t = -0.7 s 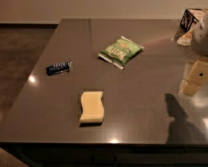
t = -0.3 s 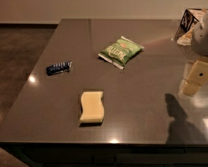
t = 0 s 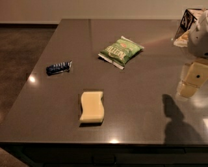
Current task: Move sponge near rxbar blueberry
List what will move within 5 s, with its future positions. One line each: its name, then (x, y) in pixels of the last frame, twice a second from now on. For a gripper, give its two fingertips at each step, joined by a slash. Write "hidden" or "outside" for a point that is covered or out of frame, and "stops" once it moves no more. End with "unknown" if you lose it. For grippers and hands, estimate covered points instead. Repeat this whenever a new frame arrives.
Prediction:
yellow sponge: (92, 107) (92, 107) (92, 107) (92, 107) (92, 107) (91, 107) (90, 107) (87, 97) (85, 86) (81, 78) (76, 77)
robot gripper: (181, 98)/(176, 44) (155, 108)/(154, 53) (135, 117)/(138, 62) (118, 124)/(125, 72) (102, 131)/(111, 81) (97, 128)/(106, 89) (93, 126)/(100, 96) (91, 113)/(97, 86) (88, 100)/(95, 76) (85, 91)/(91, 68) (80, 89)/(85, 67)

